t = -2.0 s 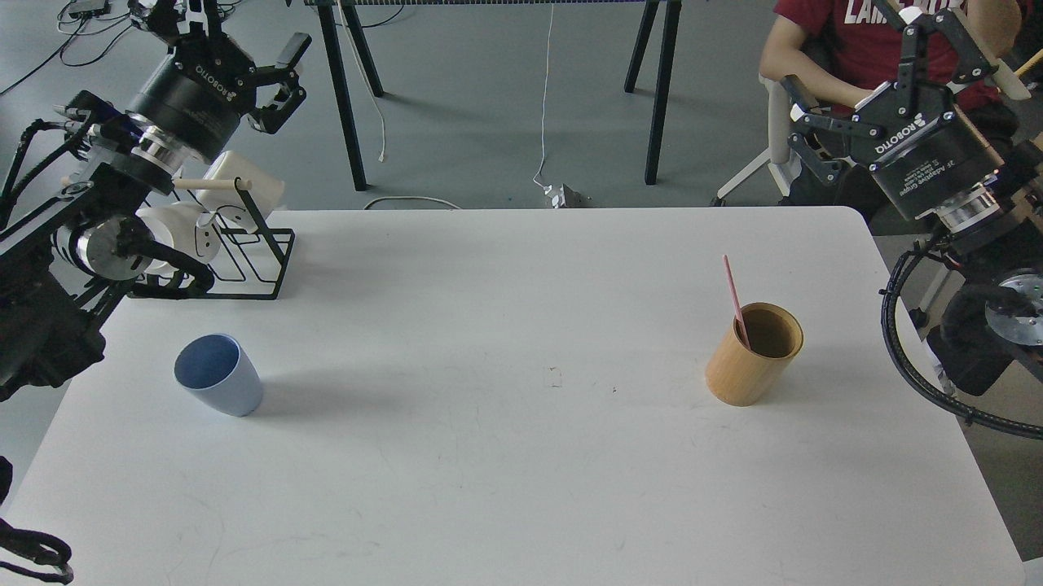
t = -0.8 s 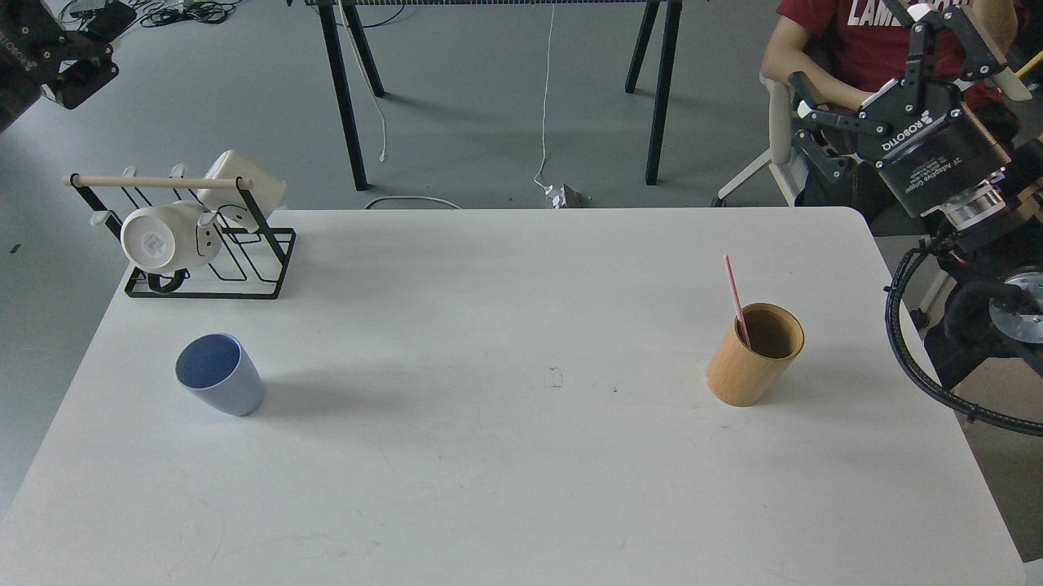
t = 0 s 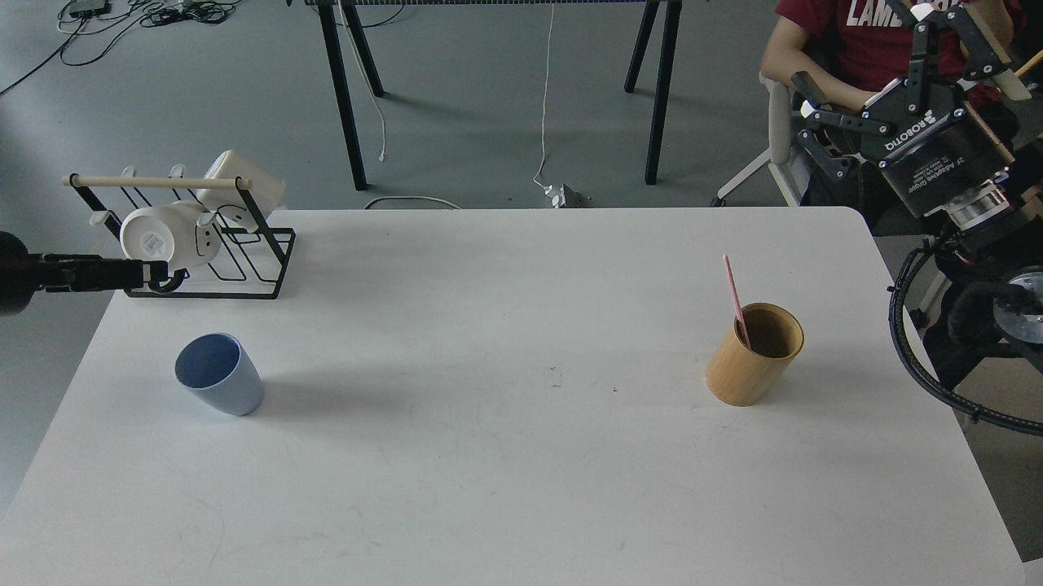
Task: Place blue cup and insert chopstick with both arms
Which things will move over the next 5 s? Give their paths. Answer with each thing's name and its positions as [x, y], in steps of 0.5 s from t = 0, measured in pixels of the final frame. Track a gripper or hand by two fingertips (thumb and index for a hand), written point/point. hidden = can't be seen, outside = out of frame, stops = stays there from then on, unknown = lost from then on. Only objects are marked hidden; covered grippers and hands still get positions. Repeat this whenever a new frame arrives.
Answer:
blue cup: [218, 374] [218, 374] [218, 374] [218, 374] [218, 374] [218, 368] [357, 256] [489, 293] [516, 328] [520, 338] [525, 348]
hand on the left: [900, 83]/[918, 98] [900, 86]/[918, 99] [906, 91]/[921, 103] [908, 91]/[923, 103] [913, 93]/[926, 104] [914, 93]/[927, 104] [927, 90]/[940, 103] stops
robot's left gripper: [158, 272]/[99, 270] [178, 331]/[119, 323] [201, 353]/[144, 345] [204, 363]/[153, 358] [197, 372]/[176, 369] [190, 358]/[189, 358] [342, 235]/[341, 234] [478, 280]/[477, 279] [510, 307]/[508, 305] [510, 318]/[506, 312] [524, 327]/[495, 292]
robot's right gripper: outside/[797, 74] [882, 2]/[800, 78] [877, 15]/[798, 90] [882, 19]/[803, 93] [886, 23]/[808, 97] [887, 23]/[808, 97] [922, 19]/[843, 91] [962, 29]/[883, 97] stops

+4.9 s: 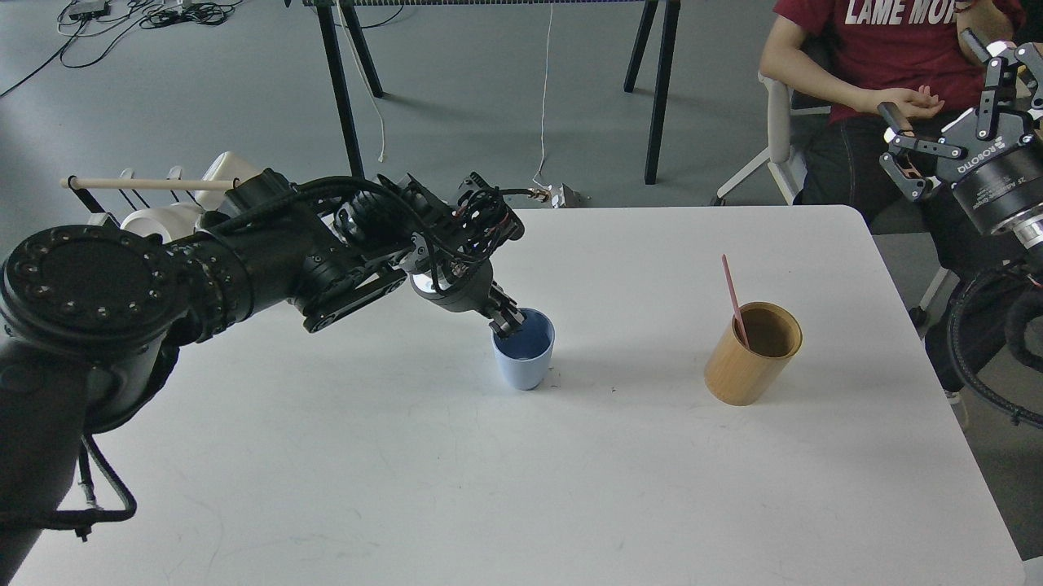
pink chopstick: [743, 322] [743, 322] [743, 322] [743, 322] [743, 322] [741, 325] [742, 320] [776, 288] [721, 235] [581, 216] [547, 246]
robot's left gripper: [523, 328]/[499, 297] [509, 190]/[459, 193] [475, 47]/[465, 107] [460, 21]/[460, 88] [458, 29]/[459, 95] [449, 35]/[452, 102] [434, 30]/[439, 97] [427, 29]/[434, 96] [396, 68]/[405, 131] [384, 100]/[392, 160] [384, 102]/[392, 162]
robot's right gripper: [961, 36]/[884, 103] [917, 1]/[880, 72] [817, 156]/[861, 142] [751, 286]/[792, 255] [701, 297]/[728, 277] [700, 294]/[711, 287] [708, 279]/[711, 277] [754, 236]/[754, 236] [818, 103]/[818, 103] [552, 161]/[552, 161] [512, 201]/[512, 201]

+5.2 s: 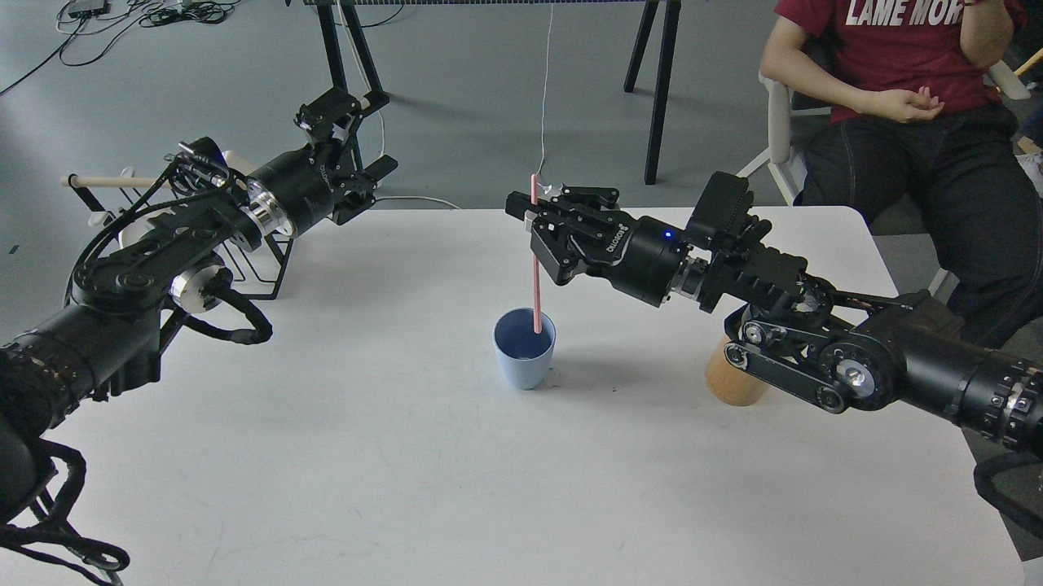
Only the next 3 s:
pink chopstick: [536, 256] [523, 277] [514, 308] stops
robot's left gripper: [385, 107]/[393, 167] [383, 111]/[391, 170] [381, 108]/[390, 167] [353, 69]/[370, 132] [337, 42]/[362, 108] [345, 38]/[372, 105] [338, 18]/[369, 88]
robot's right gripper: [507, 204]/[507, 204] [487, 235]/[502, 220] [485, 240]/[519, 207] outside outside outside/[757, 33] outside/[750, 22]

